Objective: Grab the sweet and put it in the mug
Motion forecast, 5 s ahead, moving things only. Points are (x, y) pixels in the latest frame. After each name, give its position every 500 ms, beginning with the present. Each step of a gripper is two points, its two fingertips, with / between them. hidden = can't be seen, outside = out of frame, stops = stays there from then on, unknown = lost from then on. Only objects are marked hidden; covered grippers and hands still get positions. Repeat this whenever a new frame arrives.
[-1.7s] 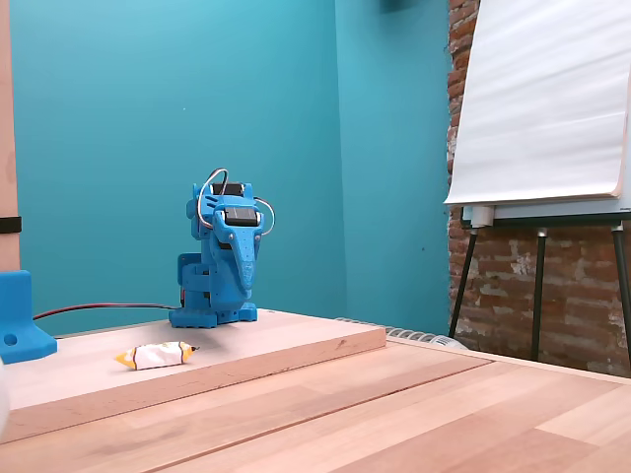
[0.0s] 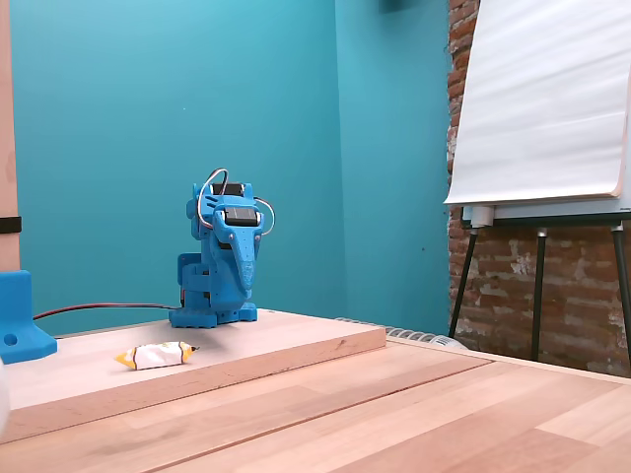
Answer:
blue robot gripper: (247, 288)/(246, 297) (247, 288)/(246, 297) (247, 288)/(246, 297) (231, 268)/(231, 278) (218, 257)/(219, 266) (210, 269)/(212, 276) (189, 278)/(193, 285) (172, 286)/(177, 292) (159, 291)/(165, 297) (134, 326)/(144, 327) (143, 327)/(152, 328)

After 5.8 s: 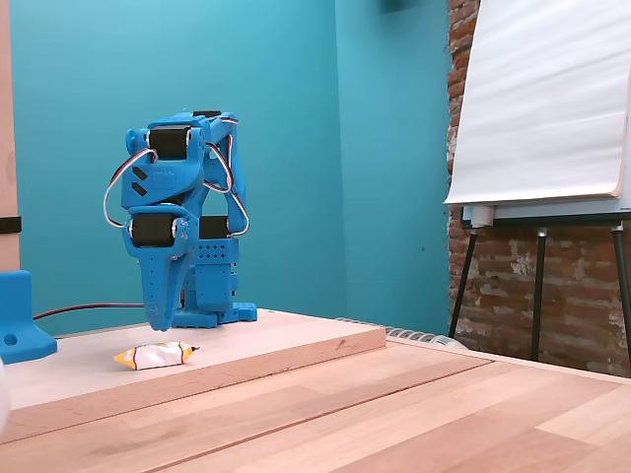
white and yellow wrapped sweet: (157, 356) (157, 356) (157, 356) (157, 356) (154, 350) (139, 327) (65, 203) hidden hidden hidden hidden
blue robot gripper: (157, 328)/(164, 329) (141, 329)/(165, 331) (156, 346)/(171, 342) (159, 365)/(173, 352) (163, 360)/(170, 350) (149, 336)/(157, 328) (70, 204)/(82, 219) outside outside outside outside

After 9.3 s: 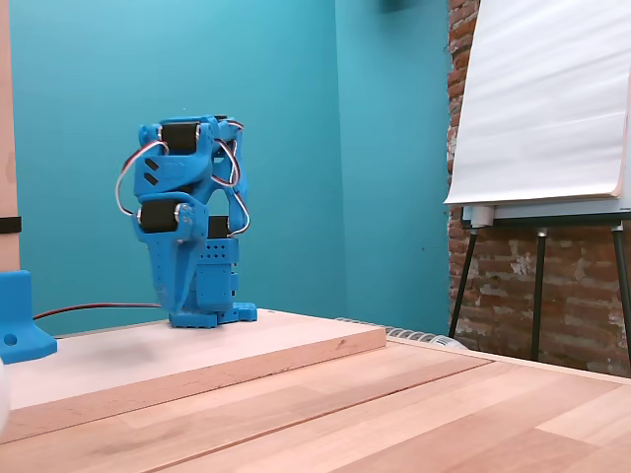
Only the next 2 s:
blue robot gripper: (168, 309)/(175, 311) (234, 323)/(235, 323) (256, 308)/(255, 312) (278, 294)/(276, 301) (301, 279)/(297, 290)

